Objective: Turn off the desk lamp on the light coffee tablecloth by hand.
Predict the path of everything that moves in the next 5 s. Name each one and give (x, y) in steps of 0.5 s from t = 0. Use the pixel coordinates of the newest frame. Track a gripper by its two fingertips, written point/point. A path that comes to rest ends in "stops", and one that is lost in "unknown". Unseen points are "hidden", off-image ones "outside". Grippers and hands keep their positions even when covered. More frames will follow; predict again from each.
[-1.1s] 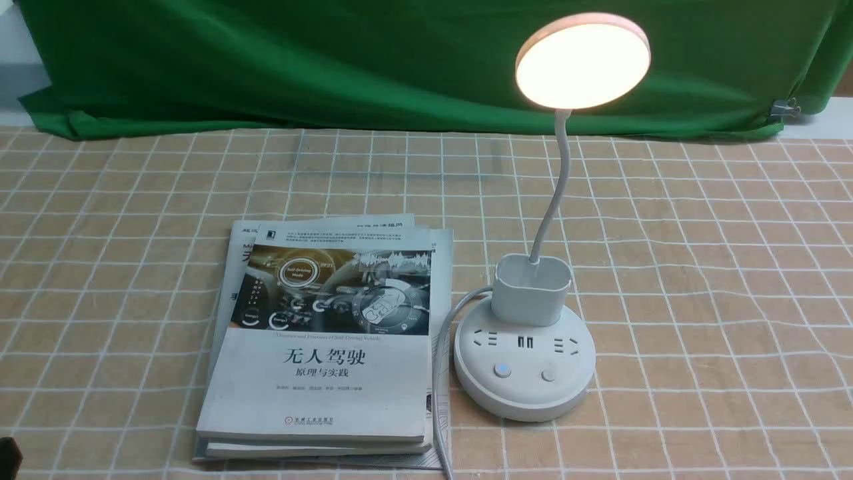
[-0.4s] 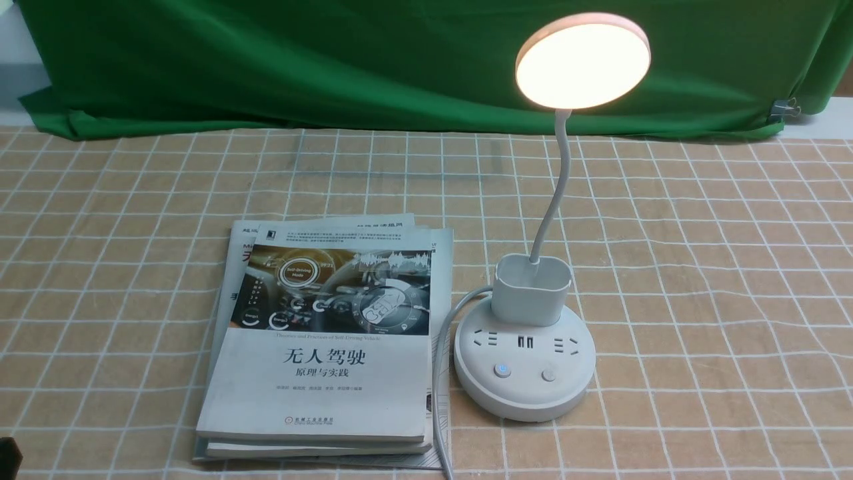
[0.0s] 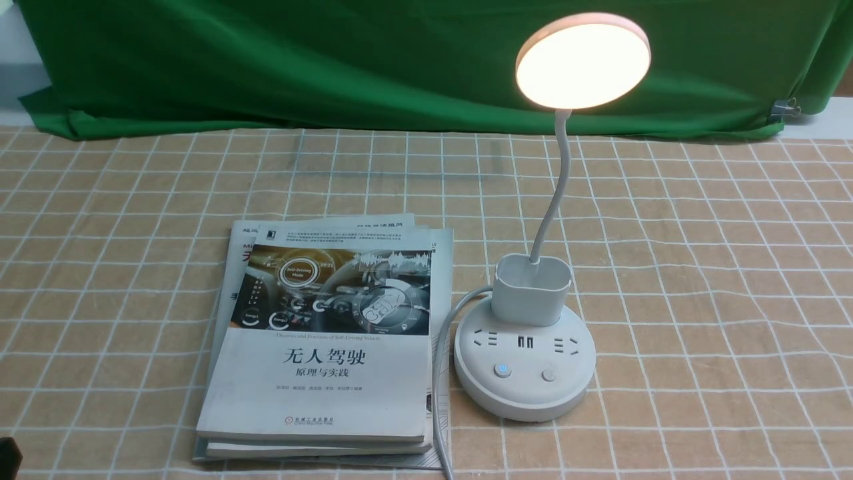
robot's right gripper: outside outside outside (612, 366)/(615, 364) (549, 350)/(552, 348) (541, 373)/(544, 372) (542, 346)/(545, 344) (544, 364)/(547, 363) (546, 357)/(550, 356) (548, 361)/(552, 359) (662, 379)/(667, 377)

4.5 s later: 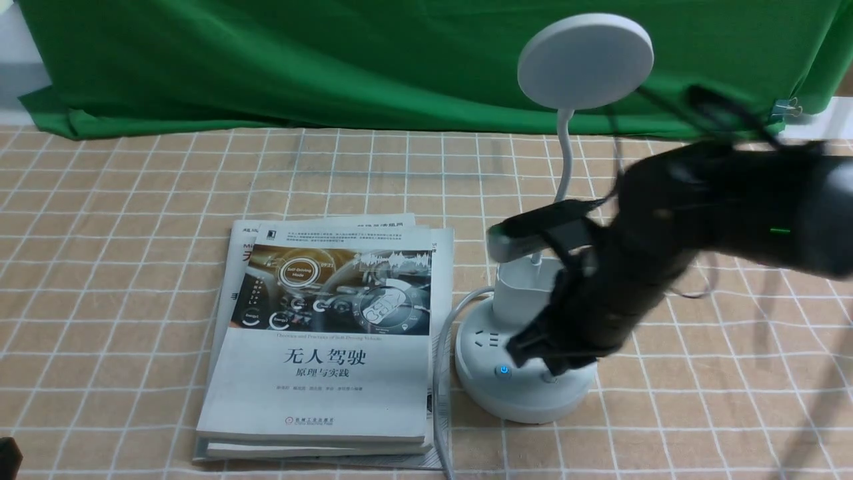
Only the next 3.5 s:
robot's right gripper: (554, 361)/(557, 360) (667, 372)/(673, 369) (786, 303)/(789, 302) outside outside stops

